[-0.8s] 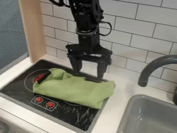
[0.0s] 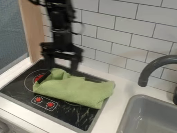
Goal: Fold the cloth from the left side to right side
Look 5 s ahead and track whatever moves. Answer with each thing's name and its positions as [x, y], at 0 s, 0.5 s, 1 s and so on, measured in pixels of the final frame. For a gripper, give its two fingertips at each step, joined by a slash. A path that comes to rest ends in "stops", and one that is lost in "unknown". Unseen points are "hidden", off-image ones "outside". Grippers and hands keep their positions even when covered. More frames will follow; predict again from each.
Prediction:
green cloth: [75, 88] [75, 88] [75, 88] [75, 88] [73, 88] [71, 88] [76, 87] [83, 87] [90, 86] [90, 90] [91, 92]
black robot gripper: [50, 70]/[72, 75] [37, 73]/[58, 77] [24, 75]/[44, 80] [34, 81]/[49, 83] [38, 82]/[45, 83] [37, 81]/[42, 82] [51, 77]/[55, 78] [68, 71]/[72, 72] [85, 66]/[89, 67] [93, 84]/[97, 85] [93, 91]/[97, 92]

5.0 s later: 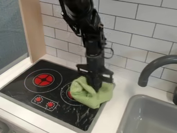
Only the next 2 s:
green cloth: [91, 92] [88, 94] [83, 93] [77, 93] [72, 92]
black robot gripper: [93, 91]/[97, 92] [88, 92]/[95, 94] [85, 84]/[97, 87] [81, 74]/[99, 77] [78, 63]/[101, 68]

